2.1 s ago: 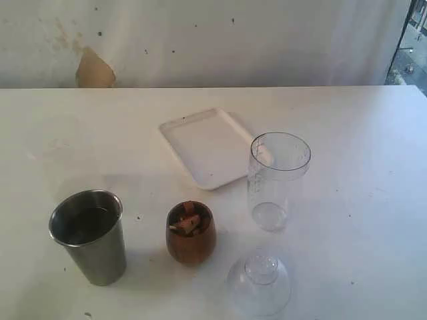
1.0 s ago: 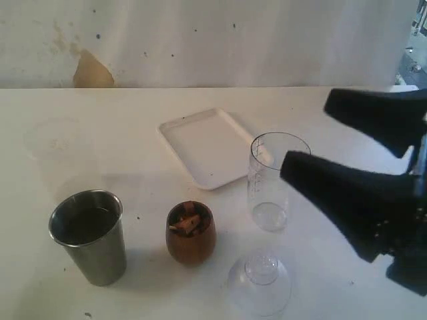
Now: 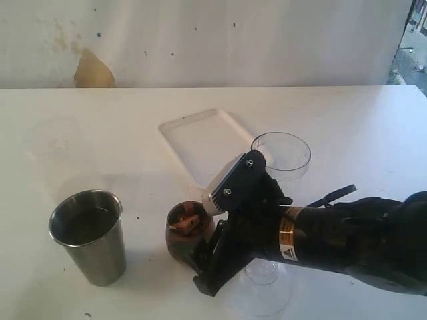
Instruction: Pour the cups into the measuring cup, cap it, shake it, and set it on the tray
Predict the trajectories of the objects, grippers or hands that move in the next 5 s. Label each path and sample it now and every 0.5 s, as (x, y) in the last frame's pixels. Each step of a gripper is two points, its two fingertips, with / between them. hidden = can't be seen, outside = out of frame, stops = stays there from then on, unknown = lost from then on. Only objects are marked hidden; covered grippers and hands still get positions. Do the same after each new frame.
brown wooden cup: (191, 233) (191, 233) (191, 233) (192, 229) (188, 219) (178, 207) (179, 206) (171, 213) (170, 212) (169, 210) (167, 208)
brown and gold solid pieces: (189, 223) (189, 223) (189, 223) (190, 220) (185, 210) (176, 197) (177, 195) (169, 202) (168, 202) (167, 200) (165, 199)
robot's right gripper: (173, 248)/(209, 203) (173, 262)/(210, 215) (169, 259)/(206, 216) (160, 245)/(196, 207) (159, 231)/(188, 198) (145, 208)/(177, 181) (154, 205)/(189, 178) (147, 225)/(181, 195) (146, 229)/(180, 199) (138, 218)/(172, 190) (136, 219)/(169, 191)

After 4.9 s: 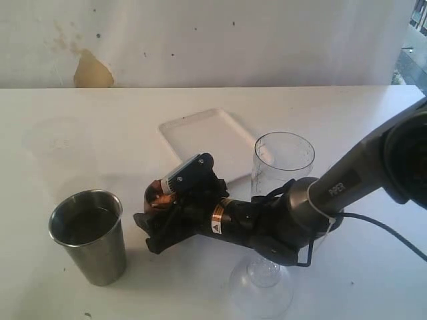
brown wooden cup: (167, 209) (166, 209) (163, 213) (162, 212) (158, 191) (203, 160) (261, 126) (319, 92) (321, 102) (316, 110) (316, 112)
brown and gold solid pieces: (165, 199) (164, 200) (161, 203) (160, 202) (156, 181) (201, 150) (258, 117) (315, 85) (314, 99) (308, 111) (307, 115)
robot's right gripper: (136, 220)/(170, 192) (137, 209)/(172, 180) (135, 232)/(167, 200) (137, 235)/(168, 202) (138, 223)/(167, 192) (164, 116)/(204, 85) (297, 89)/(344, 62) (315, 117)/(353, 77) (307, 132)/(333, 85) (308, 136)/(322, 86) (311, 137)/(319, 86)

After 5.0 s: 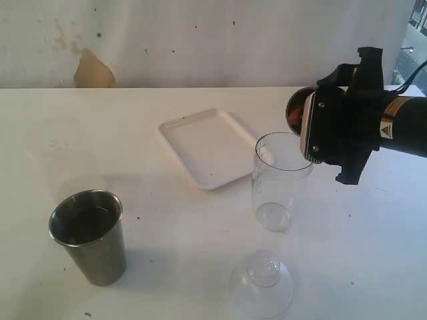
brown wooden cup: (316, 112) (319, 102) (312, 110) (306, 111) (302, 107) (294, 110) (292, 109) (293, 108) (295, 113) stops
brown and gold solid pieces: (307, 115) (310, 109) (303, 120) (300, 123) (298, 122) (292, 128) (292, 127) (292, 127) (282, 171) (275, 203) (274, 209)
robot's right gripper: (311, 137)/(319, 86) (316, 126)/(322, 75) (312, 129)/(309, 81) (311, 126)/(302, 79) (311, 116)/(296, 73) (305, 116)/(281, 80) (305, 111)/(277, 79) stops

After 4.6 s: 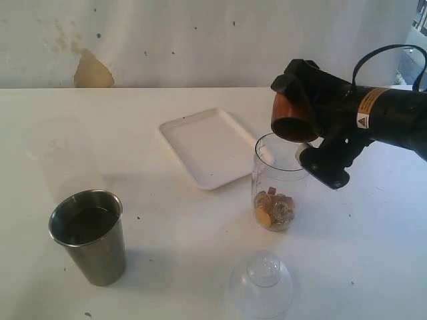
brown wooden cup: (294, 114) (293, 111) (292, 109) (281, 68) (270, 27) (295, 59) (318, 104) (302, 126) (298, 140) stops
robot's right gripper: (306, 112)/(275, 84) (305, 110)/(276, 81) (302, 110)/(277, 75) (290, 101)/(288, 52) (231, 50)/outside (319, 55)/(362, 45) (288, 120)/(317, 112) (276, 139)/(301, 126) (278, 130)/(308, 117) (311, 32)/(339, 29) outside

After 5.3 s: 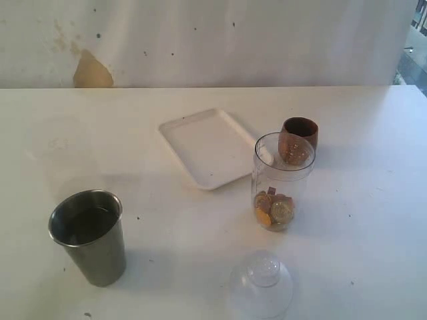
stainless steel cup: (89, 237) (89, 237) (89, 237) (89, 237) (89, 237) (89, 235) (90, 235) (93, 232) (113, 204) (154, 151) (211, 114)
robot's left gripper: outside outside/(1, 199) (28, 222)/(79, 261) (66, 241)/(106, 283) (92, 220)/(126, 261) (104, 212)/(134, 254) (105, 210)/(135, 254) (113, 199)/(140, 244) (124, 212)/(139, 251) (175, 141)/(192, 179) (235, 87)/(256, 121)

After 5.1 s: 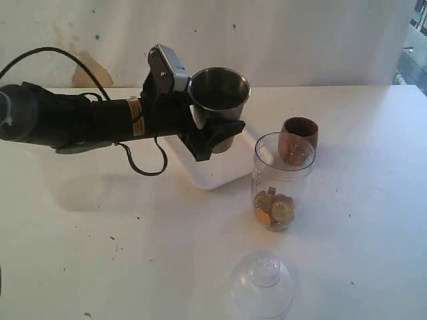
stainless steel cup: (219, 109) (248, 105) (251, 104) (255, 104) (256, 105) (256, 103) (256, 95) (258, 84) (260, 88) (263, 91) (266, 94)
robot's left gripper: (239, 90)/(260, 123) (265, 84)/(285, 119) (279, 76)/(298, 115) (282, 82)/(295, 126) (279, 82)/(289, 127) (278, 77)/(286, 123) (280, 75)/(287, 122) (280, 55)/(287, 105) (288, 60)/(290, 111) (290, 59)/(288, 111) (292, 55)/(286, 106)

